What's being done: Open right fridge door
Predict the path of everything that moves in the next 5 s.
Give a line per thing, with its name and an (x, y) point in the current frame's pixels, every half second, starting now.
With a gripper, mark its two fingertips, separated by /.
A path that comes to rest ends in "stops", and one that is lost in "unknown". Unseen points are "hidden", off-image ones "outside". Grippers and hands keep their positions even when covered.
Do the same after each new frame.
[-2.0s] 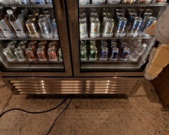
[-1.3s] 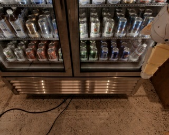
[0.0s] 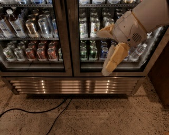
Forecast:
steel-framed glass fridge door: (116, 36) (116, 36) (116, 36) (116, 36) (116, 36) (116, 36) (116, 36) (116, 36) (116, 36) (117, 39) (118, 41)
robot gripper: (98, 34)/(105, 74) (94, 35)/(101, 73) (91, 36)/(100, 73) (89, 35)/(99, 72) (86, 29)/(100, 67) (85, 26)/(101, 65) (86, 27)/(97, 62) (92, 28)/(91, 60) (95, 28)/(90, 60) (98, 28)/(91, 59) (100, 28)/(91, 59)

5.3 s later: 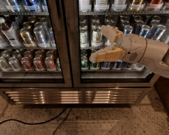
steel-framed glass fridge door: (119, 42) (121, 47) (129, 52) (135, 56) (136, 58) (136, 58) (135, 56) (133, 53) (116, 49) (84, 47) (49, 54)
robot gripper: (102, 28)/(91, 59) (102, 28)/(90, 59) (102, 28)/(90, 59) (104, 28)/(91, 57) (104, 27)/(91, 50) (104, 27)/(90, 40) (102, 27)/(94, 36) (100, 28)/(94, 36) (95, 33)/(91, 39) (90, 39)/(89, 42) (89, 39)/(88, 41)

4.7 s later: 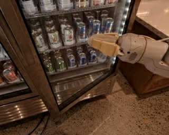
steel-framed glass fridge door: (69, 48) (46, 56) (38, 61) (38, 61) (38, 61) (38, 61) (38, 61) (38, 62) (38, 62) (38, 62) (34, 61)
robot gripper: (90, 39)/(89, 41) (89, 39)/(88, 41) (90, 39)/(89, 41) (88, 40)/(87, 43) (78, 54)/(77, 57) (70, 61)/(69, 64) (62, 69)/(61, 72) (59, 70)/(58, 73) (61, 65)/(60, 68) (67, 61)/(66, 65) (69, 60)/(68, 64)

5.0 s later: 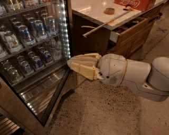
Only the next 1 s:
steel-framed glass fridge door: (34, 61) (46, 56) (63, 53)
robot gripper: (69, 60)/(68, 64) (70, 59)/(69, 62) (71, 55)/(71, 58)

